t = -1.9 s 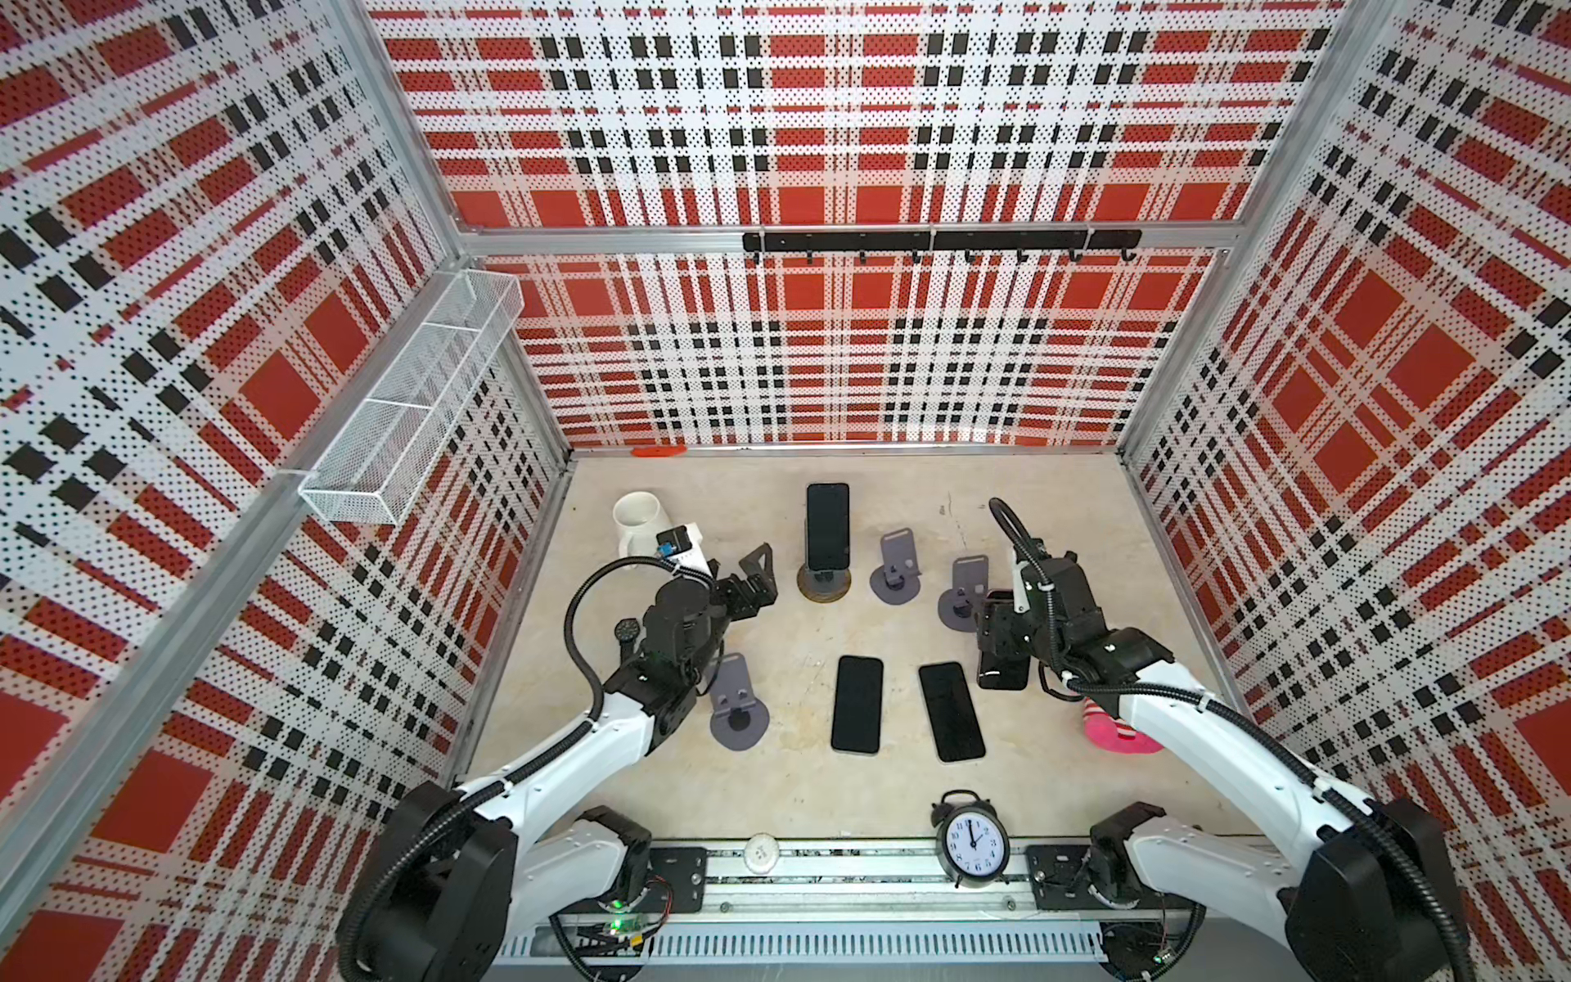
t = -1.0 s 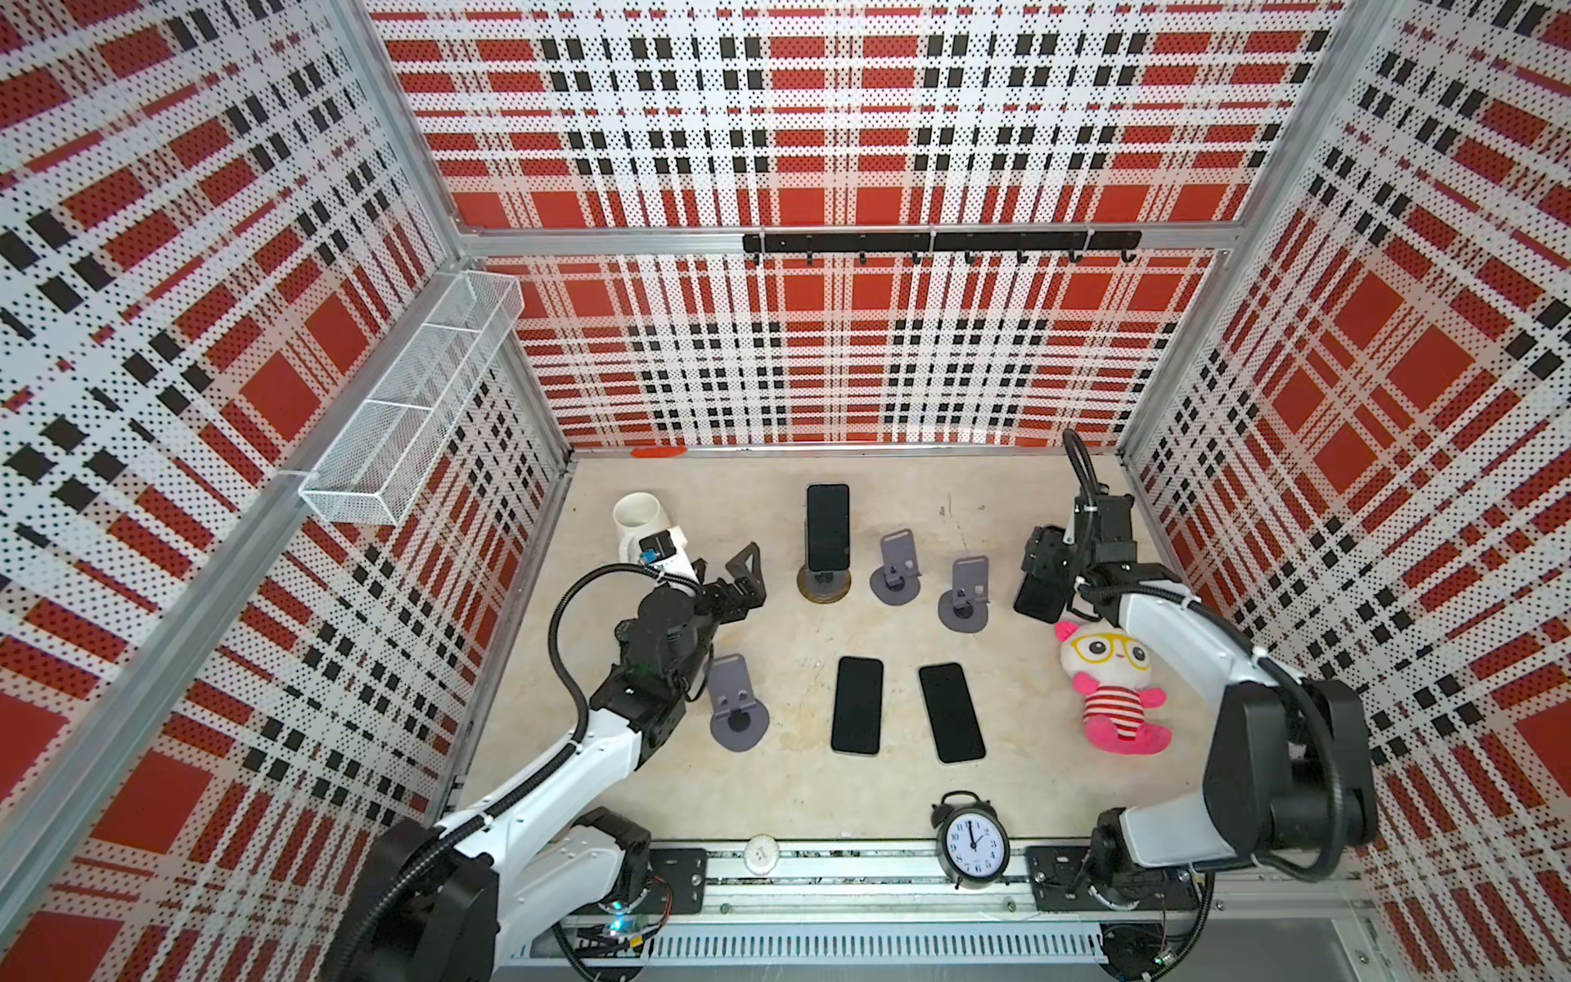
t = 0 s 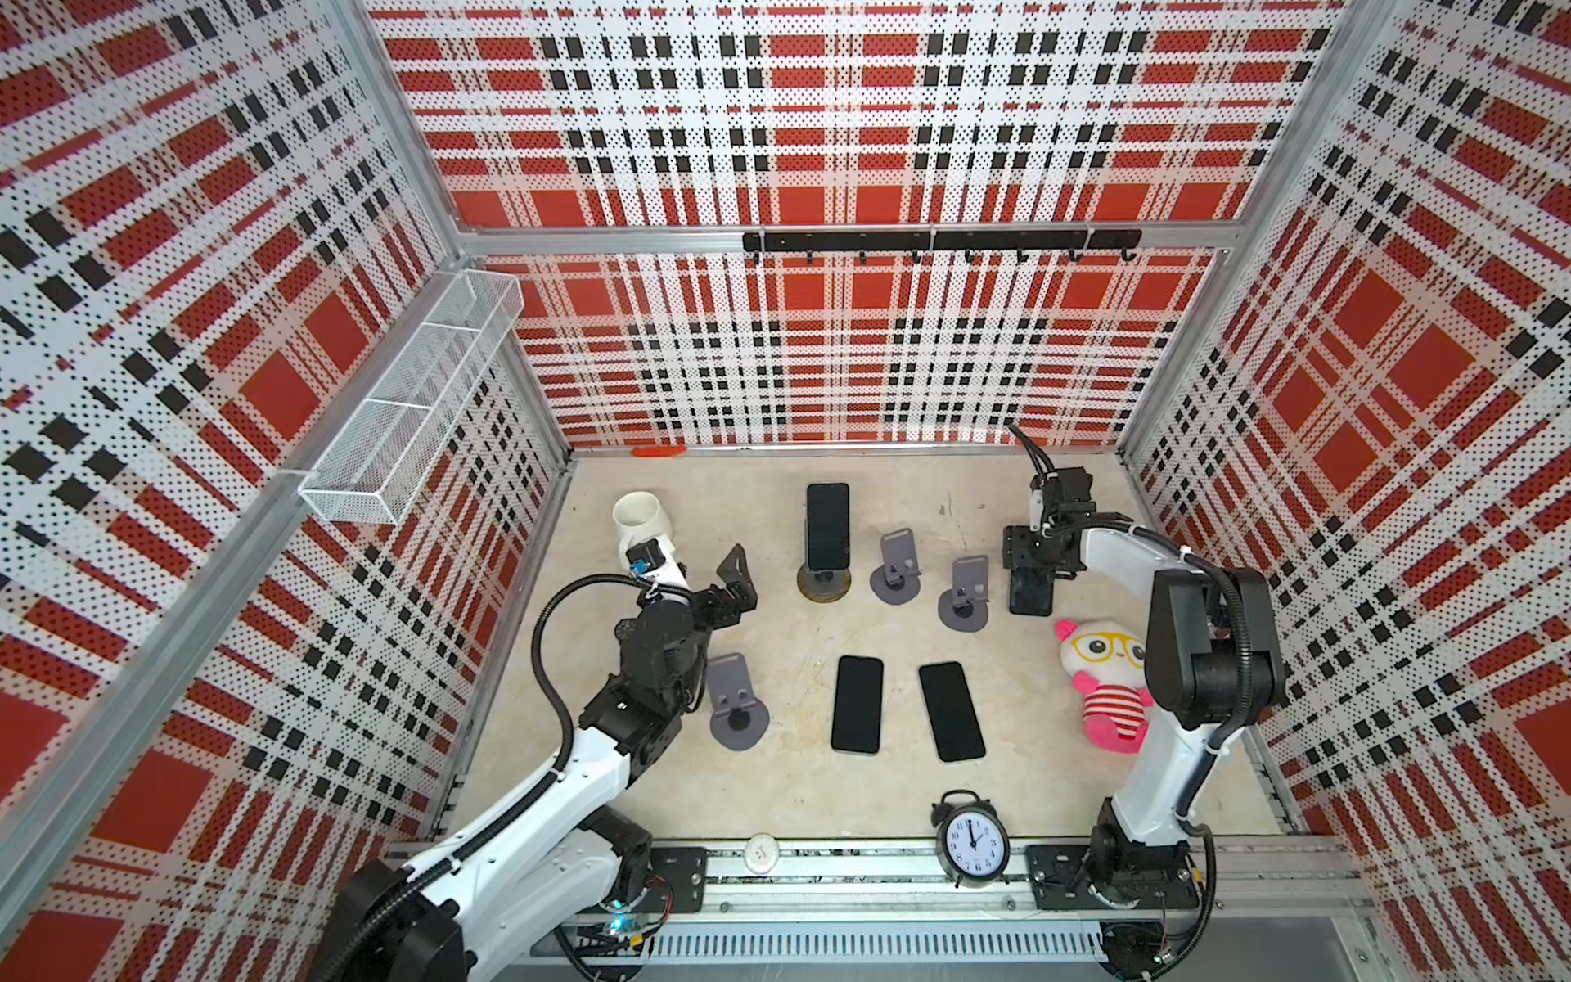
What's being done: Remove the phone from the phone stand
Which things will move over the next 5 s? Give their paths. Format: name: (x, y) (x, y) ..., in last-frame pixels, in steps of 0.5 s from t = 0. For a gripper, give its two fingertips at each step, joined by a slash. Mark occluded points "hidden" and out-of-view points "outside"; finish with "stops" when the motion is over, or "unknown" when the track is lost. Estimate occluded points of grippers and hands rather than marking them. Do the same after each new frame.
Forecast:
robot's left gripper: (683, 566)/(741, 549) (687, 567)/(744, 551) (689, 567)/(746, 552) (691, 568)/(748, 553) (694, 566)/(751, 551) (722, 534)/(782, 526) (754, 506)/(816, 502) (782, 491)/(842, 489) (785, 490)/(844, 484) (801, 487)/(861, 480) (747, 494)/(809, 481)
robot's right gripper: (1007, 552)/(1049, 554) (1004, 559)/(1046, 561) (1003, 566)/(1046, 567) (1003, 563)/(1046, 565) (1022, 487)/(1069, 492) (1023, 506)/(1082, 507) (1012, 552)/(1066, 550) (1036, 512)/(1094, 522) (1033, 530)/(1089, 548) (1024, 531)/(1079, 548) (969, 494)/(1024, 501)

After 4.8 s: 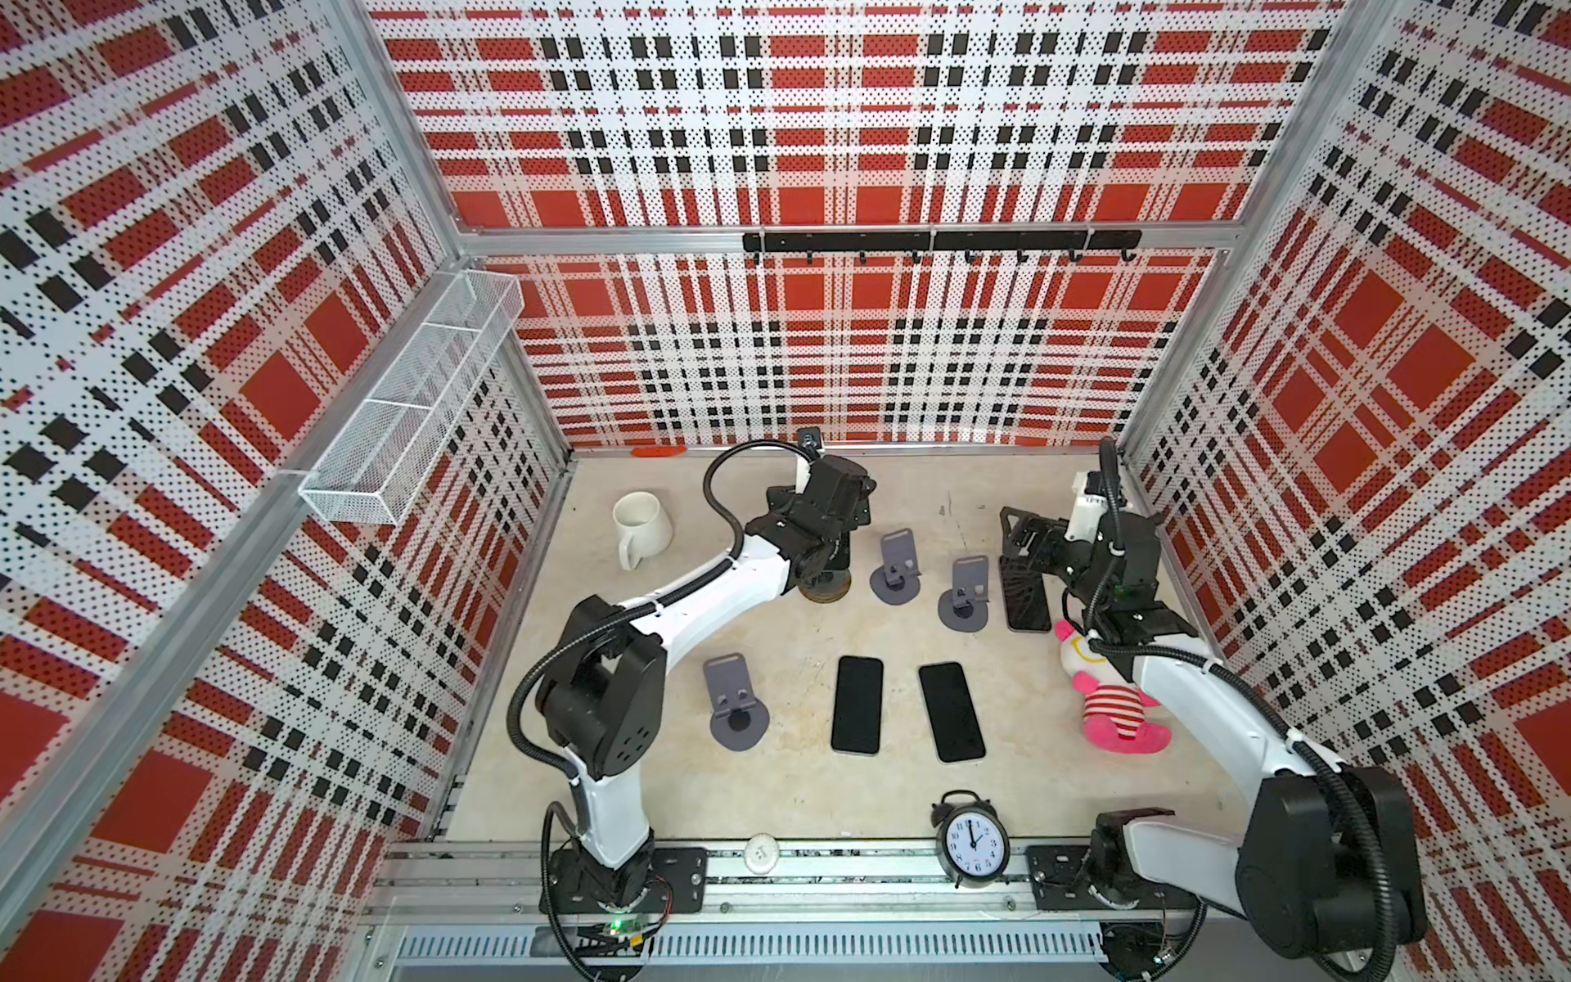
robot's left gripper: (789, 491)/(850, 484) (662, 532)/(714, 502) (610, 564)/(662, 530) (622, 576)/(675, 546) stops
robot's right gripper: (1002, 511)/(1055, 523) (872, 480)/(928, 476) (819, 485)/(873, 482) (795, 491)/(850, 488) (791, 496)/(842, 492) (797, 499)/(840, 498) stops

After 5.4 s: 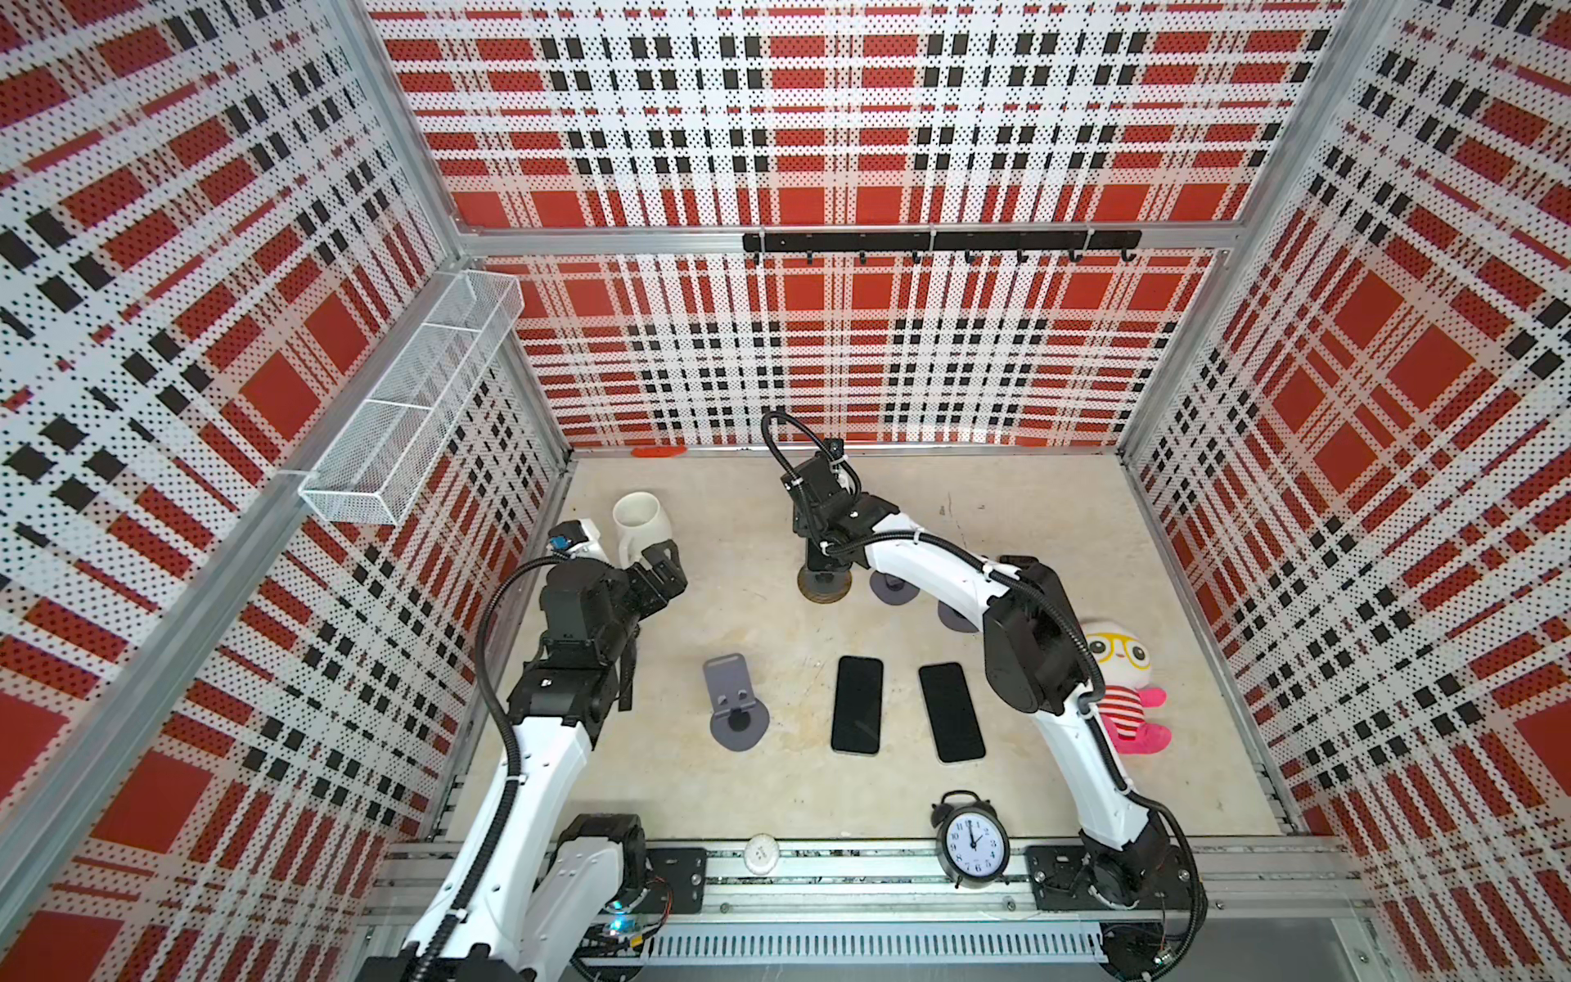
black phone: (827, 528) (833, 520) (868, 525) (961, 575) (1014, 643) (1019, 685) (1016, 700) (1014, 719) stops
robot's left gripper: (623, 574)/(676, 545) (623, 576)/(675, 547) (643, 581)/(688, 551) (685, 575)/(733, 550) (702, 560)/(751, 536) stops
robot's right gripper: (807, 502)/(850, 504) (809, 491)/(854, 491) (830, 481)/(878, 477) (912, 533)/(960, 522) (982, 611)/(1031, 609) (987, 655)/(1036, 655) (993, 665)/(1041, 673) (988, 681)/(1036, 691) stops

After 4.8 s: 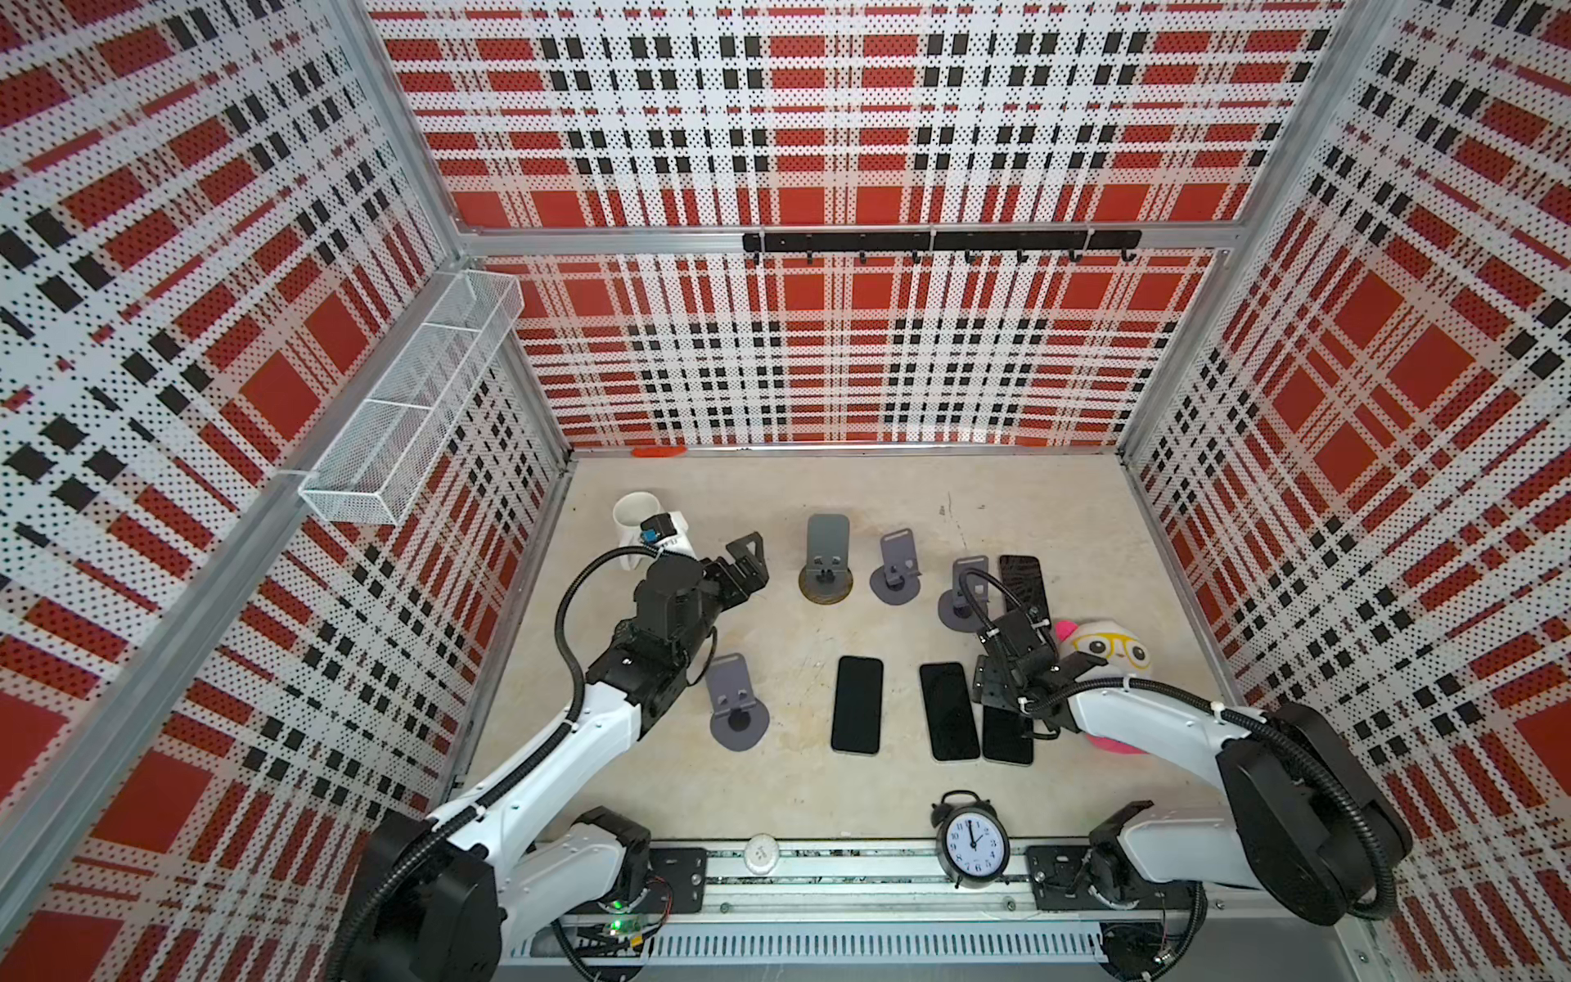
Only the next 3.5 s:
robot's left gripper: (711, 561)/(759, 537) (710, 564)/(757, 540) (677, 561)/(730, 537) (602, 576)/(657, 544) (598, 590)/(659, 570) (600, 587)/(660, 572) (613, 583)/(674, 576) (608, 573)/(670, 565)
robot's right gripper: (983, 680)/(1032, 691) (979, 676)/(1031, 688) (980, 654)/(1046, 667) (1036, 565)/(1106, 587) (1062, 581)/(1129, 597) (1035, 572)/(1097, 578) stops

